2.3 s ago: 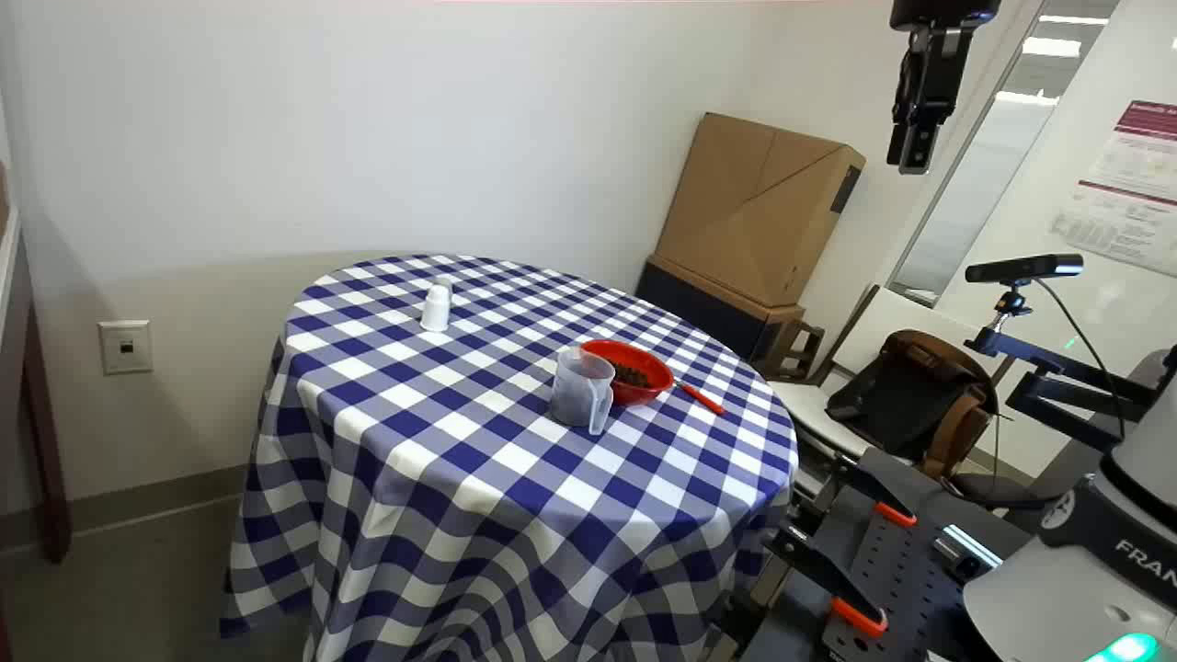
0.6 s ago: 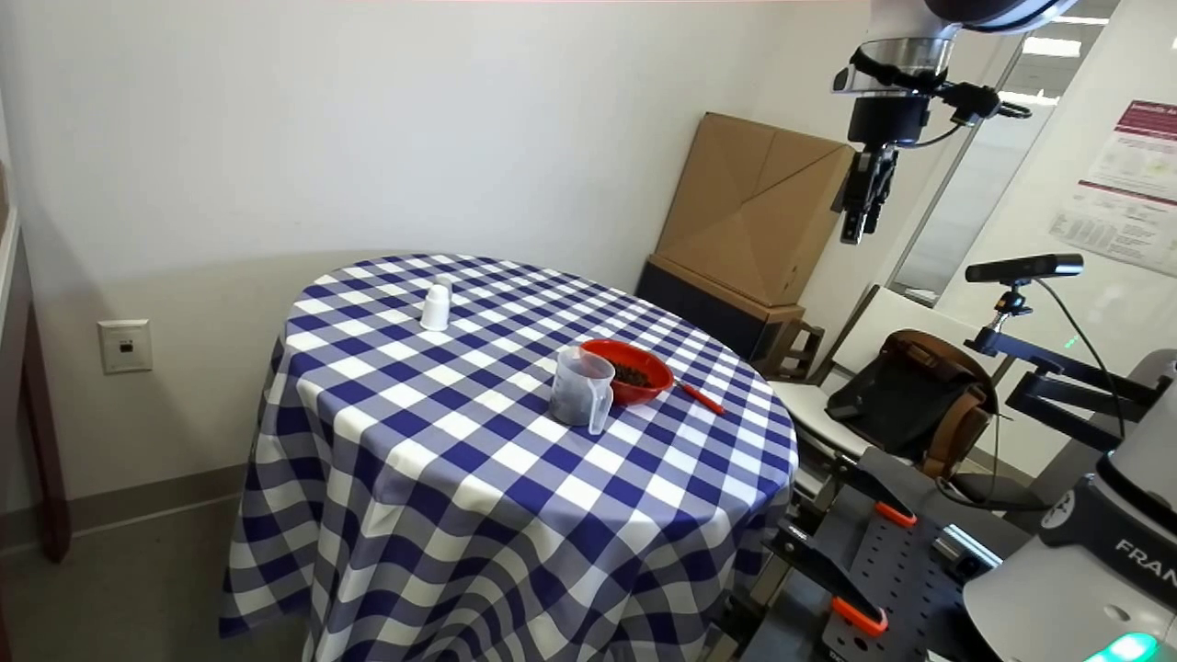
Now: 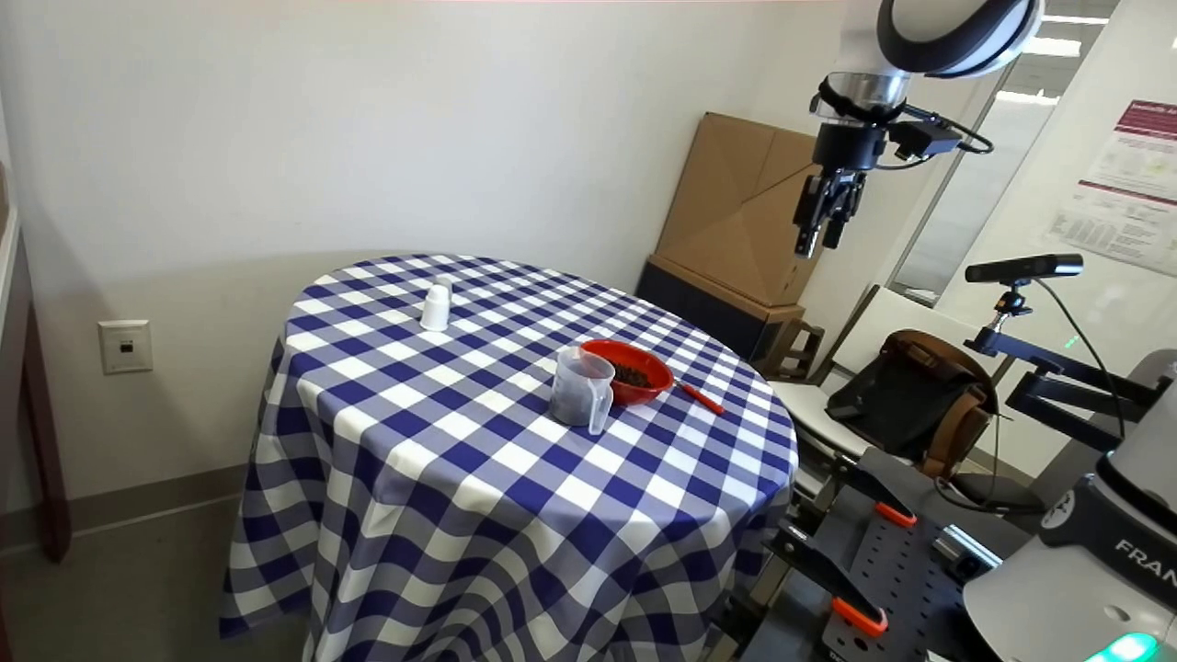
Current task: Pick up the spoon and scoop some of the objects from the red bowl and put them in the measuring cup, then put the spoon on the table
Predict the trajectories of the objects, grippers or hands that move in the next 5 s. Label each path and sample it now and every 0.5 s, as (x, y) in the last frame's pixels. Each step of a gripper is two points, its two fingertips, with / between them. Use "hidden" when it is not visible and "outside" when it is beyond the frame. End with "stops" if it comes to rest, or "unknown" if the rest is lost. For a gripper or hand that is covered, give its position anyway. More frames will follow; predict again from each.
red-handled metal spoon: (684, 386) (684, 386) (684, 386) (684, 386) (684, 386) (684, 386) (684, 386) (684, 386) (683, 367) (683, 343) (692, 292)
gripper: (827, 247)/(799, 257) (796, 289)/(765, 297) (777, 322)/(748, 331) (757, 342)/(729, 353) (750, 371)/(723, 381) (740, 384)/(713, 395) (728, 394)/(702, 406) (719, 401)/(705, 407) (709, 397)/(704, 399) (708, 377)/(702, 379) (726, 307)/(723, 311)

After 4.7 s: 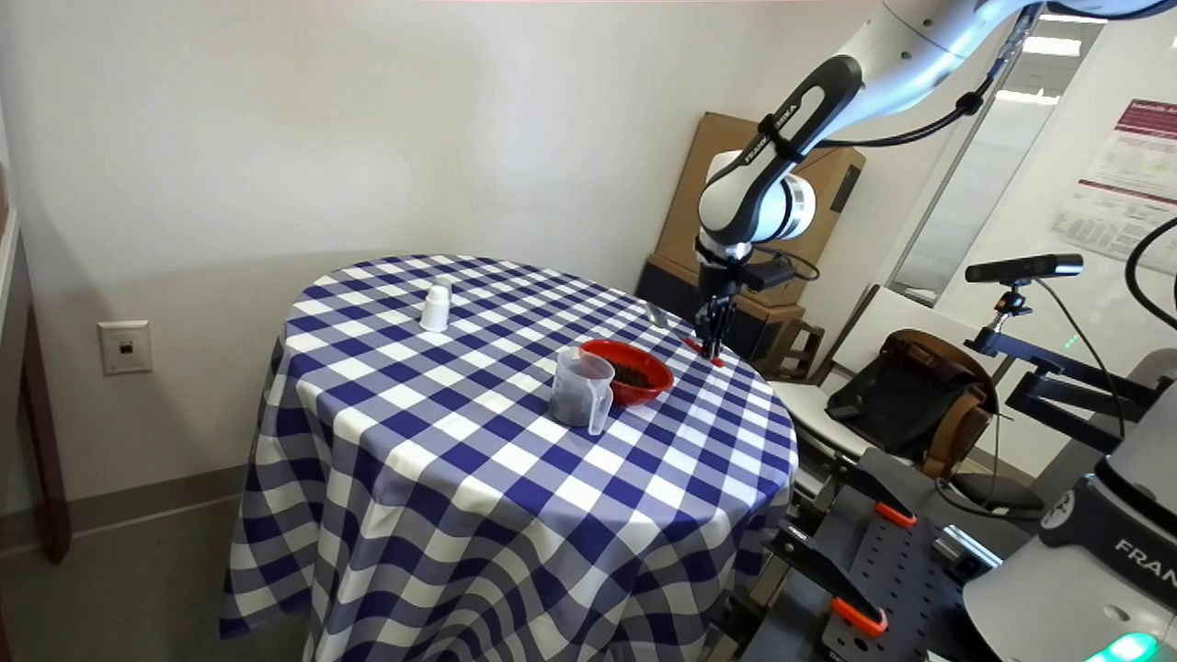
red-handled metal spoon: (682, 335) (689, 280) (667, 267) (658, 269) (657, 267) (658, 286) (666, 309) (683, 315) (694, 327) (697, 346) (690, 356)
gripper: (712, 356)/(707, 359) (727, 284)/(724, 289) (703, 253)/(704, 260) (692, 260)/(697, 268) (685, 236)/(691, 244) (692, 249)/(698, 257) (713, 279)/(719, 288) (725, 299)/(728, 308) (732, 303)/(734, 314) (741, 344)/(742, 354) (734, 351)/(733, 361)

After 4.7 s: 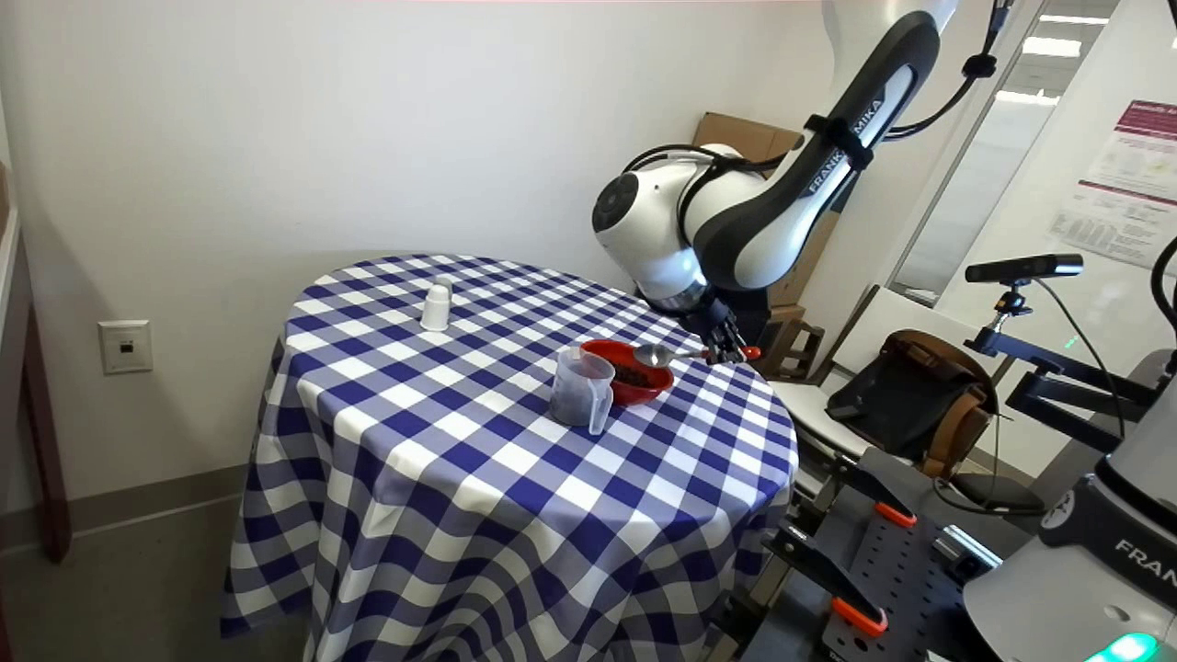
red-handled metal spoon: (697, 355) (685, 357) (672, 359) (661, 362) (659, 369) (660, 379) (664, 385) (667, 388) (669, 387) (672, 386) (672, 377)
gripper: (739, 348)/(739, 358) (728, 355)/(727, 365) (712, 358)/(711, 367) (703, 357)/(703, 367) (699, 362)/(698, 372) (700, 371)/(700, 381) (705, 379)/(704, 389) (710, 384)/(709, 392) stops

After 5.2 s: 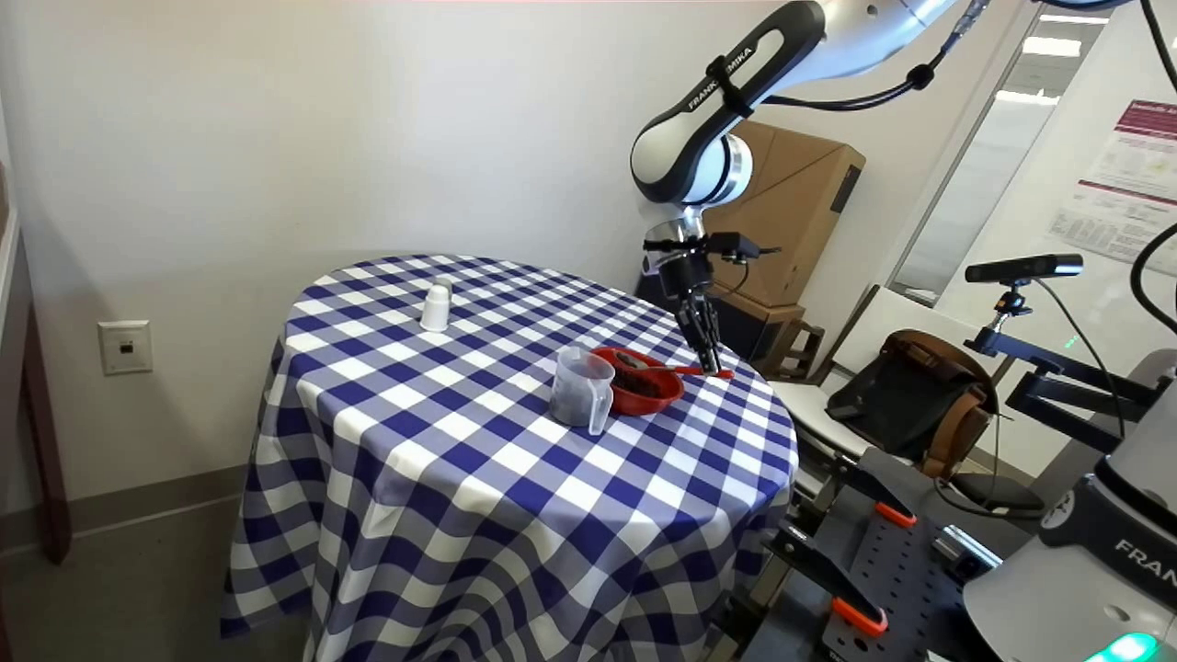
red-handled metal spoon: (671, 370) (675, 344) (667, 335) (658, 327) (649, 320) (648, 323) (643, 327) (634, 326) (633, 326) (644, 319) (660, 311)
gripper: (715, 373)/(711, 374) (719, 349)/(715, 349) (709, 318)/(706, 318) (703, 313)/(701, 314) (698, 316)/(698, 320) (697, 317)/(697, 323) (691, 319)/(692, 326) (682, 315)/(683, 322) (684, 313)/(686, 322) (682, 304)/(684, 314) (686, 299)/(688, 309)

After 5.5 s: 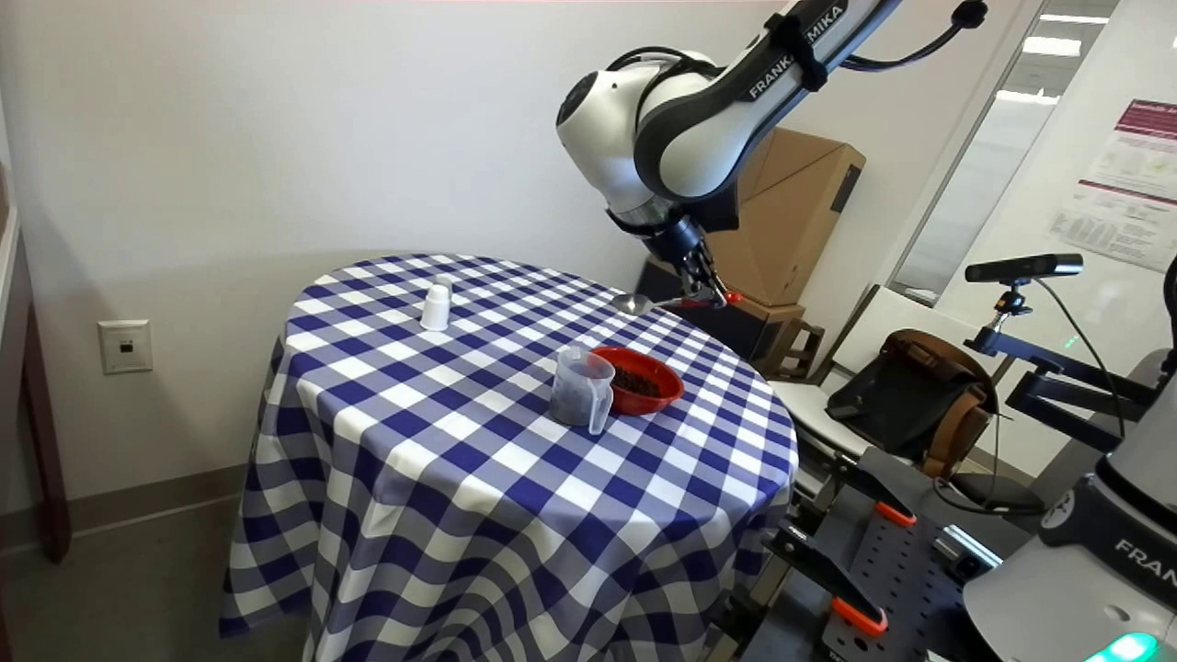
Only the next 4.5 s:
red-handled metal spoon: (675, 303) (675, 322) (675, 342) (674, 354) (684, 343) (690, 338) (682, 357) (674, 370) stops
gripper: (719, 296)/(719, 305) (737, 316)/(736, 324) (730, 346)/(728, 354) (715, 350)/(712, 357) (726, 323)/(721, 328) (727, 345)/(723, 349) (719, 366)/(714, 369) (707, 382)/(703, 385) (704, 372)/(689, 380) (712, 283)/(686, 287)

